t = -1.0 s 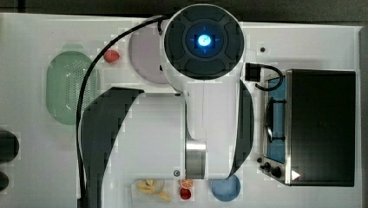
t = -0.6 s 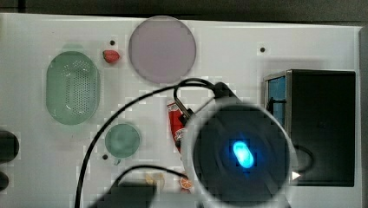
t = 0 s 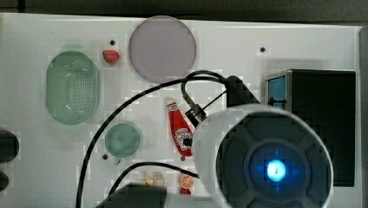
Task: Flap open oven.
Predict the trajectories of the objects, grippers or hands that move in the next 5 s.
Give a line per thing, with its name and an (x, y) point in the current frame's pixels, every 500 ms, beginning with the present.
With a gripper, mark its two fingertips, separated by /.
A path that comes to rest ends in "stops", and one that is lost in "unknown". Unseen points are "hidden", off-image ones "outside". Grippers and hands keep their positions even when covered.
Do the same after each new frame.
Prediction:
blue oven door: (277, 120) (277, 120) (277, 120) (277, 120) (277, 120) (277, 120) (277, 120) (270, 119) (253, 118) (244, 118) (244, 118)
gripper: (218, 147)/(205, 130) (237, 140)/(227, 130) (282, 125)/(271, 120) (295, 124)/(285, 122) (288, 126)/(279, 124) (287, 126)/(277, 125) (285, 124)/(275, 124) (267, 121)/(257, 122) (239, 117)/(232, 119) (224, 123)/(218, 124) (219, 116)/(213, 115)

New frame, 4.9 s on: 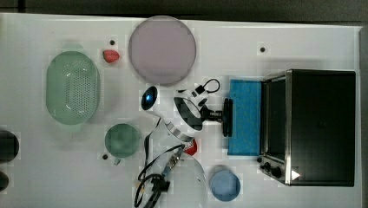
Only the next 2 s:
gripper: (222, 119)/(215, 118) (208, 98)/(200, 93) (199, 109)/(193, 101) (208, 132)/(200, 121) (210, 131)/(202, 120)

